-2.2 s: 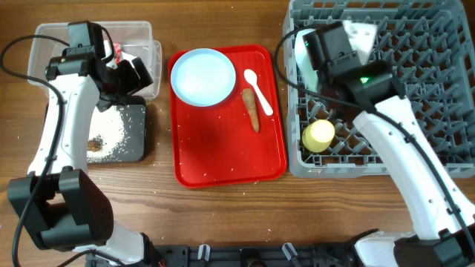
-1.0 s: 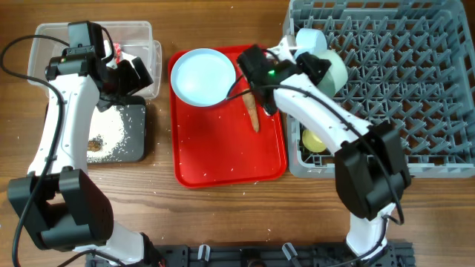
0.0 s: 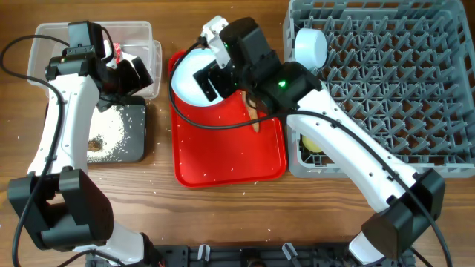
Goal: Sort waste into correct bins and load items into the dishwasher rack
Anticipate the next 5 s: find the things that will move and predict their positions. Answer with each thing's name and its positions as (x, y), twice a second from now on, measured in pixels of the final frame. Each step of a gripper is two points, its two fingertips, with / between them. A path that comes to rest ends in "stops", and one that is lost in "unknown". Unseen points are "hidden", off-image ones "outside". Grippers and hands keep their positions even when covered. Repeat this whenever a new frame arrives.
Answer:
light blue plate: (203, 77) (203, 77) (202, 77) (201, 78) (201, 79) (216, 55) (279, 27) hidden hidden hidden (353, 53)
robot's right gripper: (196, 74)/(229, 49) (210, 67)/(244, 58) (220, 71)/(238, 68) (225, 79)/(235, 78) (229, 82)/(235, 82) (238, 73)/(238, 73) outside (406, 13)/(406, 13) (399, 20)/(399, 20) (392, 16)/(392, 15) (353, 35)/(393, 21)

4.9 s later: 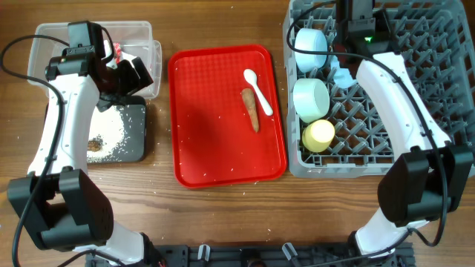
carrot: (251, 109) (251, 109) (251, 109) (251, 109) (251, 109) (249, 112) (155, 112) (117, 118) (115, 127) (114, 134) (114, 134)
robot's left gripper: (118, 97)/(150, 79) (118, 97)/(150, 79) (133, 93)/(161, 74) (210, 85)/(243, 77) (234, 102)/(263, 95) (246, 103)/(248, 102) (152, 85)/(155, 82) (100, 129)/(102, 126) (100, 147)/(109, 128) (111, 120)/(134, 100) (115, 120)/(144, 97)
robot's right gripper: (361, 32)/(391, 21) (313, 27)/(356, 20) (328, 32)/(370, 31) (331, 32)/(374, 31) (333, 35)/(376, 35) (333, 37)/(376, 37) (331, 38)/(373, 37) (261, 53)/(293, 43) (230, 76)/(260, 64) (232, 82)/(254, 74) (248, 71)/(268, 67)

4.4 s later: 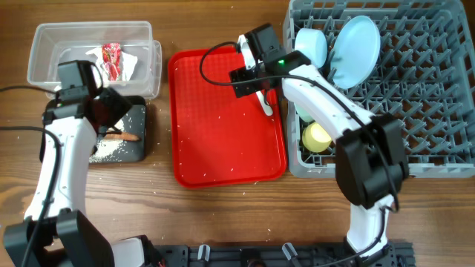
white plastic spoon: (258, 91) (258, 91) (258, 91) (256, 93) (249, 94) (268, 87) (324, 74) (361, 92) (363, 99) (355, 104) (347, 108)
robot's left gripper: (106, 122)/(123, 104) (115, 120)/(144, 97) stops
robot's right gripper: (233, 83)/(257, 74) (244, 76)/(263, 71) (245, 72)/(259, 70) (242, 78)/(252, 78) (238, 79)/(238, 79) (249, 62)/(250, 62) (379, 57)/(379, 57) (397, 86)/(397, 86) (384, 65)/(414, 93) (388, 116)/(429, 138) (366, 115)/(407, 120)

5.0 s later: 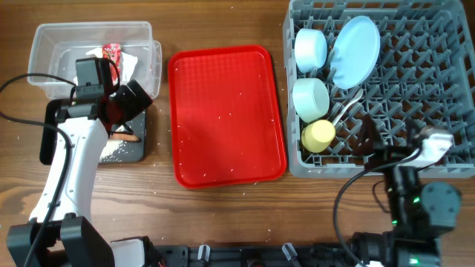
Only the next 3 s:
robot's left gripper: (115, 120)/(144, 97) (115, 120)/(144, 97) (112, 116)/(141, 93) (109, 115)/(147, 107) (118, 135)/(156, 133) (126, 142)/(162, 140) (126, 142)/(162, 140)
robot's right gripper: (366, 115)/(407, 120) (345, 134)/(381, 135) stops

